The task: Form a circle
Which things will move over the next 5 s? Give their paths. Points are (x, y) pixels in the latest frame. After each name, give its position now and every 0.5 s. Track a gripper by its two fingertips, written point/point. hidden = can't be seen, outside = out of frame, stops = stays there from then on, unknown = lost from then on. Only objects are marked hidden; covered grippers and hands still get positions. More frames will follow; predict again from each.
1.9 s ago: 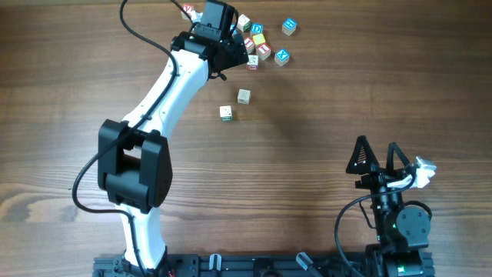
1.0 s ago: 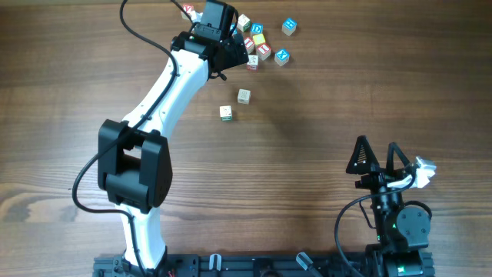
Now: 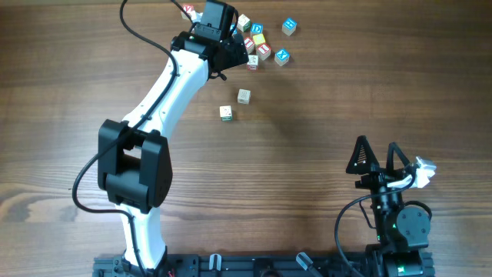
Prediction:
robot's left gripper: (204, 62)/(238, 52) (204, 62)/(238, 52) (204, 62)/(238, 52) (204, 62)/(238, 52) (204, 62)/(238, 52) (141, 62)/(173, 46) (58, 98)/(83, 70) stops
robot's right gripper: (361, 137)/(390, 143) (362, 135)/(384, 138) (340, 90)/(377, 100) (322, 92)/(355, 104) stops

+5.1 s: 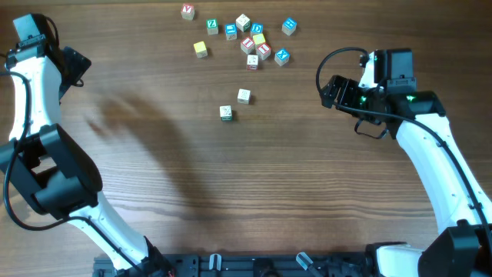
robot's right gripper: (322, 92)/(355, 104) (322, 87)/(355, 99) (322, 87)/(354, 100) (338, 48)/(354, 52) (265, 72)/(292, 72) (237, 90)/(263, 90) (235, 85)/(260, 88) (232, 88)/(254, 91) (237, 94)/(255, 96) (238, 92)/(254, 94) (239, 90)/(252, 92)

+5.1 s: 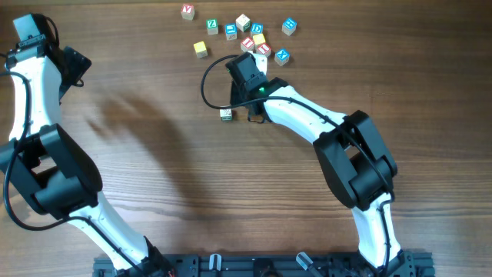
robot's right gripper: (239, 90)/(252, 91) (244, 88)/(253, 89) (246, 95)/(255, 96) (243, 95)/(252, 96) (243, 96)/(252, 98) (244, 100)/(253, 101) (245, 101)/(254, 103) (245, 102)/(254, 103) (242, 104)/(260, 107) (244, 103)/(255, 105) (237, 84)/(254, 84)

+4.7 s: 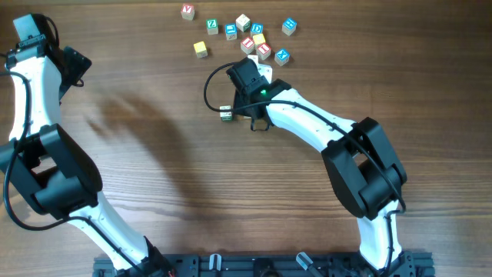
white block with green side: (225, 113) (225, 113) (225, 113) hidden hidden hidden hidden hidden hidden hidden (238, 121)
robot's right gripper: (242, 103)/(256, 105) (220, 71)/(240, 70) (209, 109)/(229, 104) (212, 113)/(233, 108) (212, 117)/(229, 114) (214, 117)/(227, 113) (218, 117)/(225, 110) (225, 119)/(231, 112) (229, 120)/(235, 113) (232, 123)/(239, 114) (226, 118)/(235, 108)

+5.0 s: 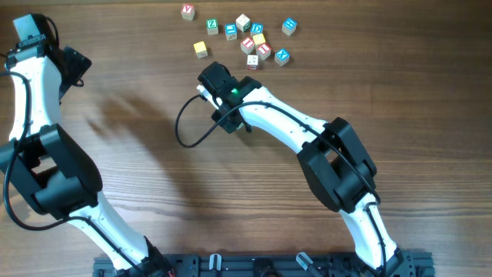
robot's right gripper: (227, 119)/(236, 109) (226, 97)/(236, 90) (269, 97)/(271, 97) (260, 112)/(263, 112) (254, 90)/(257, 90) (252, 99)/(255, 99) (250, 97)/(254, 97) (245, 100)/(248, 100) (246, 106)/(250, 105) (241, 106)/(243, 105) (243, 110)/(246, 110)

